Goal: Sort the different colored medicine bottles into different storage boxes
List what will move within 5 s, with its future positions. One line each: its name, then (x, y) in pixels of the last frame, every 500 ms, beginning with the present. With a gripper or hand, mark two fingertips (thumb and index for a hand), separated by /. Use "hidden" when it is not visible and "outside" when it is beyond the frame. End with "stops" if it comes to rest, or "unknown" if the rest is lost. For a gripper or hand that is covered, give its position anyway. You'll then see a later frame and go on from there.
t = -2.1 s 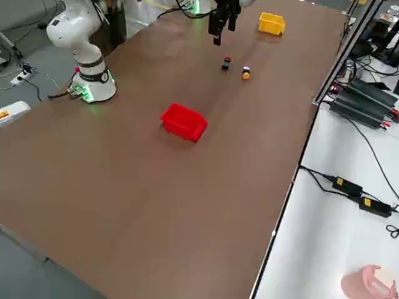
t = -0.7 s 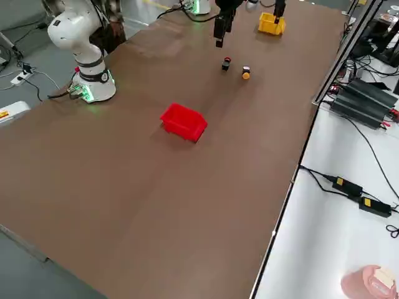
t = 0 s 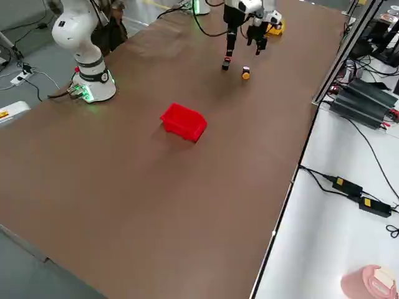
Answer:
small black bottle with yellow cap: (246, 73) (246, 73) (246, 72) (246, 70) (254, 56) (267, 34) (274, 21) hidden hidden hidden hidden
bystander's hand: (114, 19)/(117, 24) (111, 21)/(115, 25) outside outside outside outside (129, 17)/(133, 20) (122, 16)/(126, 20) (116, 16)/(120, 19) (115, 15)/(119, 18) outside
robot's left gripper: (257, 53)/(249, 45) (256, 67)/(244, 61) (253, 70)/(241, 65) (249, 71)/(243, 69) (264, 54)/(258, 52) (278, 27)/(274, 24) (275, 15)/(272, 12) (274, 15)/(270, 12) (278, 15)/(270, 8) outside outside
robot's right gripper: (229, 55)/(230, 42) (229, 56)/(229, 43) (229, 56)/(229, 43) (227, 53)/(232, 41) (225, 45)/(240, 37) (222, 42)/(240, 39) (224, 49)/(240, 50) (220, 56)/(235, 58) (219, 59)/(234, 61) (217, 60)/(231, 62) (217, 65)/(229, 66)

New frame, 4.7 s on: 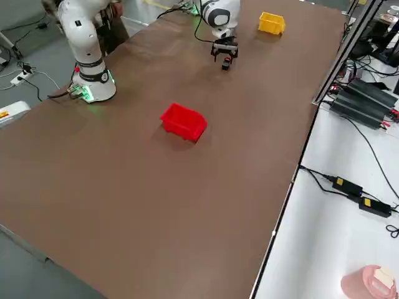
small black bottle with red cap: (226, 64) (223, 65) (219, 67) (208, 71) (198, 75) (193, 81) (189, 88) (187, 96) (187, 106) (188, 116) (189, 124)
robot's right gripper: (216, 62)/(230, 64) (220, 65)/(227, 66) (216, 70)/(222, 70) (203, 69)/(209, 69) (192, 75)/(197, 74) (185, 89)/(189, 87) (181, 93)/(186, 91) (180, 97)/(185, 94) (176, 104)/(181, 101) (174, 107)/(181, 102) (175, 106)/(186, 99)

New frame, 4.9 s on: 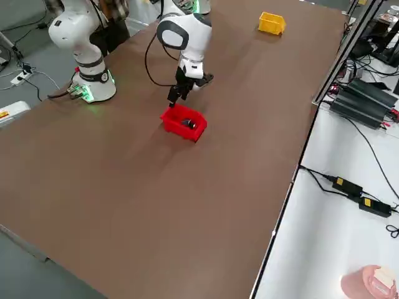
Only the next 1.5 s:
robot's right gripper: (173, 106)/(184, 99) (196, 97)/(206, 88) (215, 72)/(225, 64) (205, 41)/(222, 33)

